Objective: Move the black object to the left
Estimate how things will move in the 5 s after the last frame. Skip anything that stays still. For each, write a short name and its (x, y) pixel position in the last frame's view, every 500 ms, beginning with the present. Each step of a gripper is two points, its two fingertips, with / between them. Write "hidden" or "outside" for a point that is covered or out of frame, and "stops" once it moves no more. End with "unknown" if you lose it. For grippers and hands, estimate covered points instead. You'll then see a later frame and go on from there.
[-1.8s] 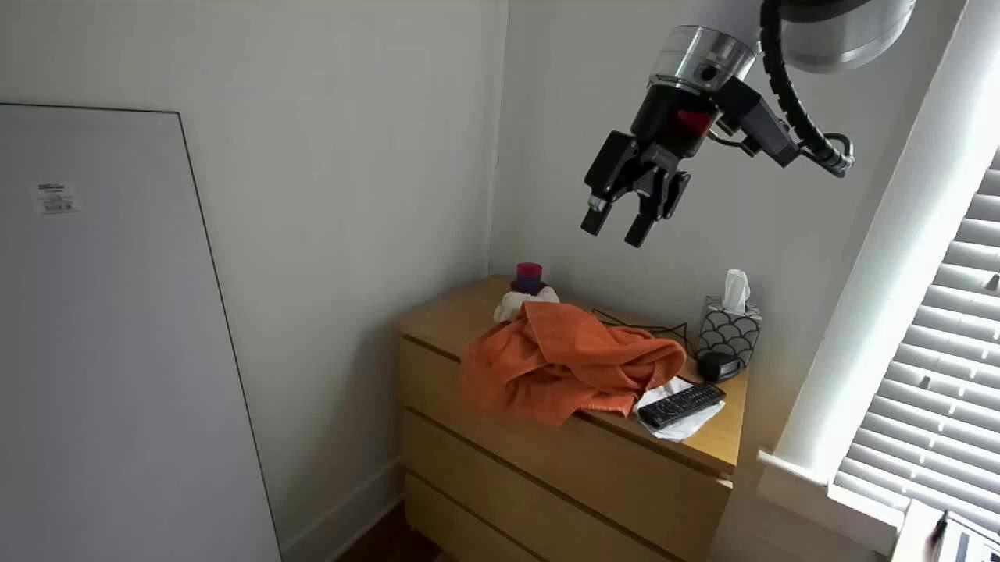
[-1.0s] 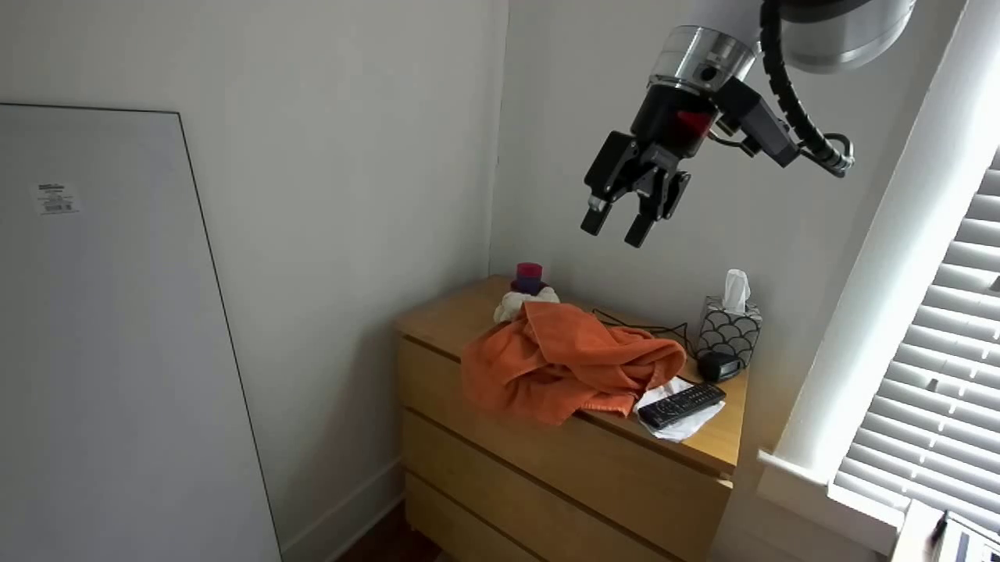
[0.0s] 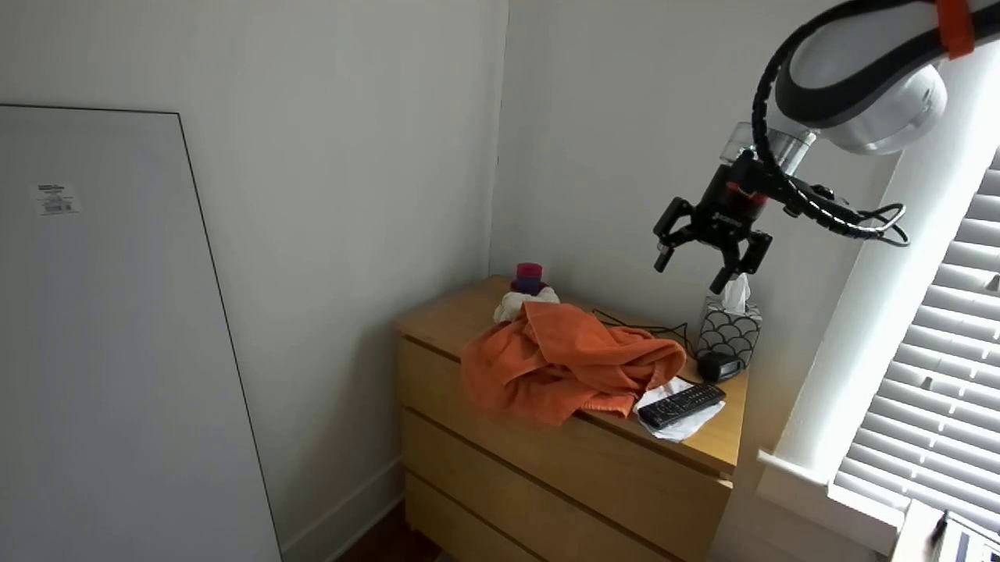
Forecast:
gripper: (710, 289)/(658, 270) (750, 314)/(698, 292) (764, 319)/(713, 300) (765, 321)/(714, 303) (764, 322)/(714, 304) (763, 341)/(717, 325) (751, 354)/(709, 338) (742, 367)/(702, 352) (737, 374)/(699, 358) (737, 381)/(702, 367) (728, 374)/(698, 361)

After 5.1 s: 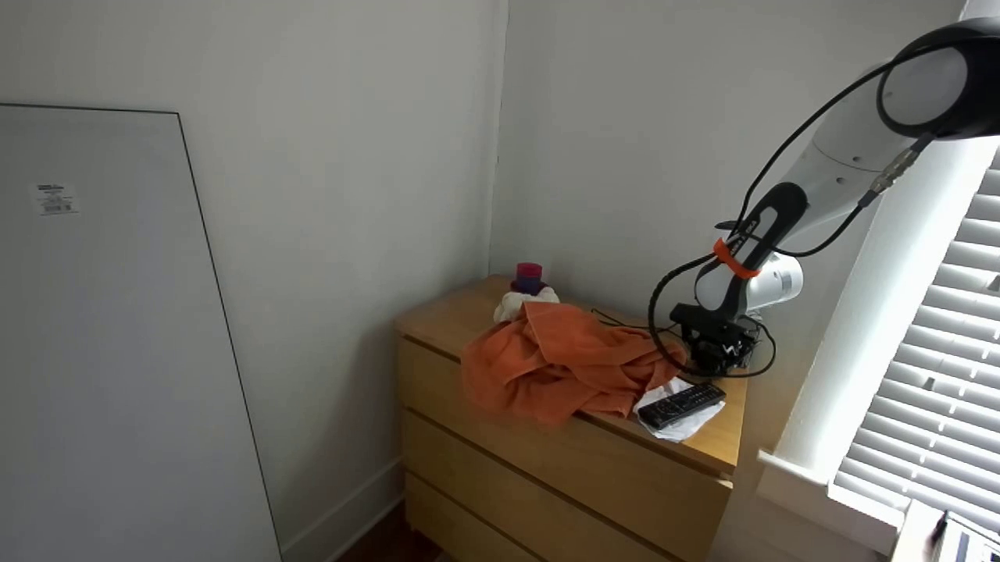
black corded device: (709, 357) (690, 347) (684, 337) (671, 321) (643, 302) (620, 303) (605, 308) (597, 314) stops
gripper: (725, 372)/(696, 359) (695, 363)/(667, 348) (701, 358)/(672, 345) (683, 332)/(655, 320) (653, 309)/(627, 299) (629, 310)/(605, 302) (617, 317)/(593, 308) (606, 322)/(583, 313) (610, 324)/(580, 314) (608, 301)/(577, 291) (613, 289)/(580, 285)

